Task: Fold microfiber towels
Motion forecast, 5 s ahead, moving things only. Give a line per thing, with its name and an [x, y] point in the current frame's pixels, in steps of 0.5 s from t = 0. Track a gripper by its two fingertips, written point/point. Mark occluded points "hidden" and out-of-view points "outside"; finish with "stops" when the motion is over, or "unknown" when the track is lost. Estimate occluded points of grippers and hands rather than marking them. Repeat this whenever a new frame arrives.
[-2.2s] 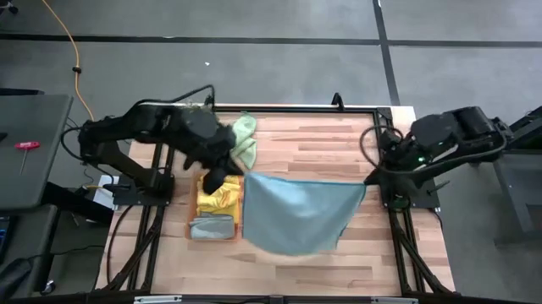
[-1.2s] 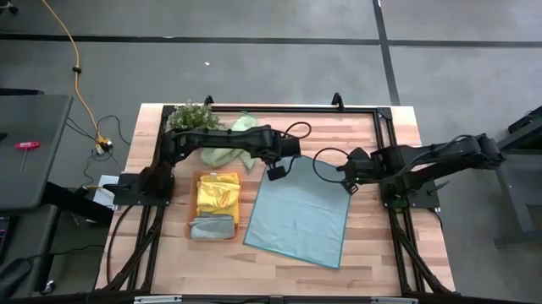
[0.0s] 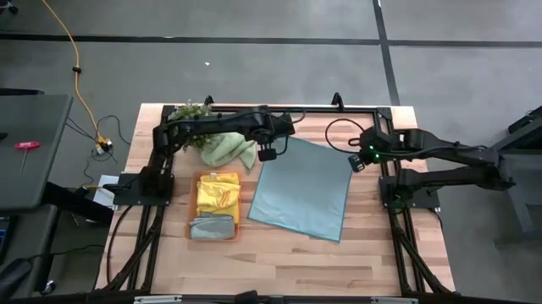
blue microfiber towel: [302, 189] [300, 201] [299, 207] stops
robot's left gripper: [266, 134]/[266, 134] [266, 165]/[266, 165] [261, 188]/[261, 188] [252, 201]/[252, 201] [250, 201]/[250, 202] [248, 203]/[247, 206] [262, 192]/[259, 203] [272, 184]/[271, 195] stops
robot's right gripper: [358, 155]/[358, 155] [353, 182]/[353, 182] [348, 212]/[348, 212] [346, 222]/[346, 222] [344, 224]/[344, 224] [343, 226]/[349, 221] [345, 218]/[353, 209] [339, 203]/[340, 202] [332, 218]/[332, 218] [339, 236]/[339, 236] [333, 208]/[333, 208]

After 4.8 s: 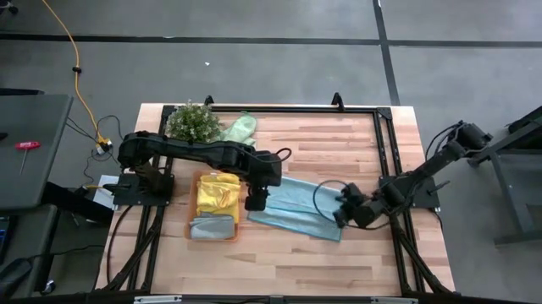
robot's left gripper: [270, 184]/[269, 195] [272, 184]/[270, 195] [272, 185]/[271, 196] [281, 182]/[279, 193] [266, 165]/[265, 173] [263, 168]/[261, 177] [263, 171]/[262, 173] [262, 173]/[262, 173] [262, 172]/[262, 172] [262, 170]/[262, 170] [263, 163]/[263, 163]
robot's right gripper: [333, 215]/[333, 215] [325, 225]/[325, 225] [332, 243]/[332, 243] [328, 219]/[328, 219] [336, 203]/[336, 203] [336, 201]/[336, 201] [341, 195]/[341, 195] [346, 195]/[351, 188] [345, 197]/[347, 190] [346, 197]/[348, 193] [352, 187]/[352, 187]

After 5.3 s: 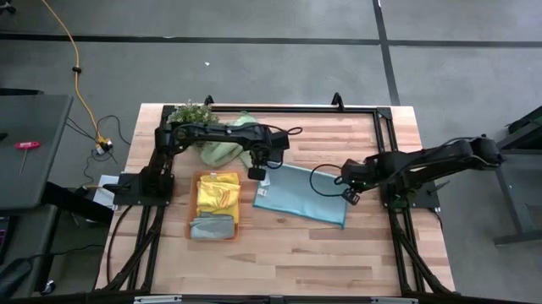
blue microfiber towel: [302, 195] [302, 198] [302, 202] stops
robot's left gripper: [262, 161]/[262, 161] [262, 169]/[262, 169] [262, 178]/[262, 178] [251, 188]/[251, 188] [254, 198]/[254, 198] [258, 191]/[258, 191] [255, 195]/[254, 202] [270, 190]/[268, 200] [263, 196]/[263, 197] [263, 186]/[262, 190] [263, 178]/[262, 185]
robot's right gripper: [350, 185]/[350, 185] [351, 195]/[351, 195] [350, 210]/[350, 210] [345, 222]/[345, 222] [349, 218]/[349, 218] [348, 219]/[348, 219] [347, 222]/[352, 215] [347, 215]/[353, 205] stops

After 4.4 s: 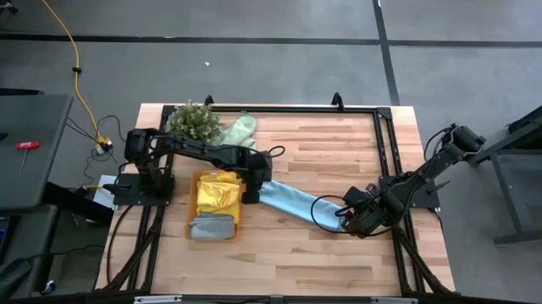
blue microfiber towel: [303, 205] [304, 205] [303, 204] [303, 202] [305, 200] [309, 198] [311, 198] stops
robot's left gripper: [261, 187]/[261, 190] [265, 178]/[263, 186] [264, 175]/[263, 182] [263, 175]/[263, 182] [263, 179]/[264, 186] [266, 186]/[269, 193] [265, 187]/[268, 194] [265, 186]/[268, 193] [266, 186]/[269, 193] [273, 173]/[275, 180] [262, 179]/[264, 187]
robot's right gripper: [345, 214]/[352, 205] [345, 214]/[351, 205] [340, 211]/[348, 204] [328, 213]/[330, 211] [349, 207]/[349, 207] [350, 192]/[350, 192] [354, 194]/[356, 193] [345, 200]/[355, 199] [347, 198]/[354, 198] [356, 196]/[356, 196] [356, 192]/[356, 192]

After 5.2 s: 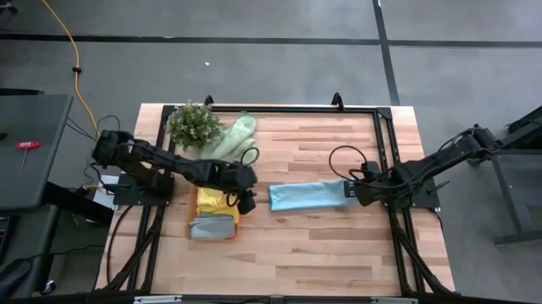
blue microfiber towel: [313, 195] [308, 195] [305, 195] [297, 197] [293, 197] [292, 197] [292, 198] [292, 198] [291, 198] [287, 197] [285, 198]
orange basket of folded towels: [214, 206] [211, 209] [206, 214] stops
robot's left gripper: [255, 187]/[257, 194] [255, 195]/[256, 198] [258, 196]/[258, 196] [261, 200]/[261, 200] [264, 198]/[264, 198] [263, 198]/[263, 198] [259, 192]/[259, 192] [284, 201]/[284, 202] [272, 206]/[272, 206] [268, 203]/[268, 203] [259, 194]/[259, 194]
robot's right gripper: [353, 188]/[353, 188] [339, 188]/[339, 188] [333, 189]/[333, 189] [313, 194]/[313, 194] [288, 194]/[288, 194] [281, 196]/[282, 196] [274, 189]/[280, 188] [307, 192]/[316, 188] [303, 196]/[313, 192] [309, 188]/[319, 184] [299, 199]/[308, 196]

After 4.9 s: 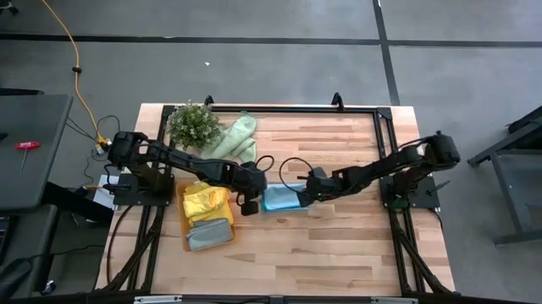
blue microfiber towel: [285, 198] [285, 198] [295, 196] [310, 192] [300, 194] [294, 195] stops
robot's left gripper: [263, 194]/[263, 194] [258, 198]/[258, 198] [264, 197]/[264, 197] [277, 202]/[277, 202] [277, 203]/[277, 203] [278, 203]/[278, 203] [278, 203]/[278, 203] [276, 203]/[276, 203] [278, 197]/[278, 197] [286, 192]/[286, 192] [287, 185]/[287, 185]
robot's right gripper: [301, 197]/[310, 194] [300, 197]/[308, 196] [317, 192]/[317, 192] [327, 186]/[327, 186] [308, 190]/[308, 190] [290, 195]/[290, 195] [283, 194]/[284, 194] [281, 182]/[289, 181] [284, 182]/[291, 178] [301, 197]/[301, 196] [289, 201]/[289, 201]

